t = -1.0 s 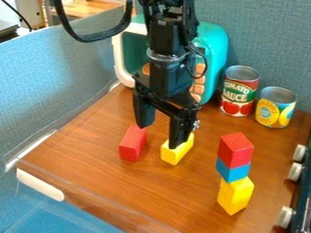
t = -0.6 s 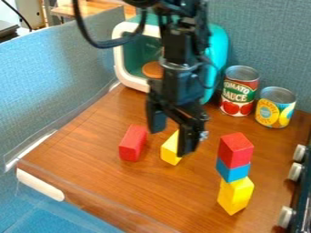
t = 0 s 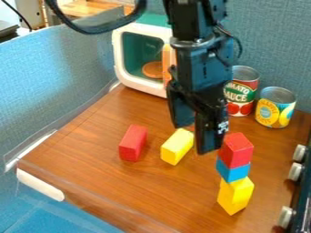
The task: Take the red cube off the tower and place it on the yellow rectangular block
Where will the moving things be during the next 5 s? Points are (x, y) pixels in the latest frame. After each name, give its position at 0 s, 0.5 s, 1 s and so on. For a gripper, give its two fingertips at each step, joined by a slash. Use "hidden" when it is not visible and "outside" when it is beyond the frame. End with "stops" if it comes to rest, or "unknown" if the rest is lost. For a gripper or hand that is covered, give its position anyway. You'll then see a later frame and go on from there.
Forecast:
red cube: (236, 150) (236, 150) (236, 150) (236, 151) (230, 146) (213, 132) (197, 119) (176, 136) (168, 142) (172, 135) (181, 135)
black robot gripper: (183, 125)/(209, 151) (212, 120)/(236, 145) (225, 126)/(248, 153) (228, 134)/(251, 161) (223, 133)/(241, 153) (205, 122)/(225, 138) (187, 111)/(209, 123) (168, 129)/(189, 140) (159, 136)/(181, 144) (164, 129)/(184, 137) (173, 130)/(192, 139)

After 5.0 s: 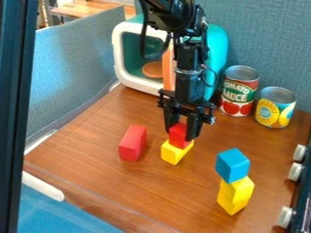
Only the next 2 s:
red cube: (181, 135) (180, 134) (171, 132) stops
black robot gripper: (173, 130)/(192, 139) (171, 128)/(192, 137) (162, 127)/(182, 135) (167, 117)/(191, 128) (172, 107)/(201, 121)

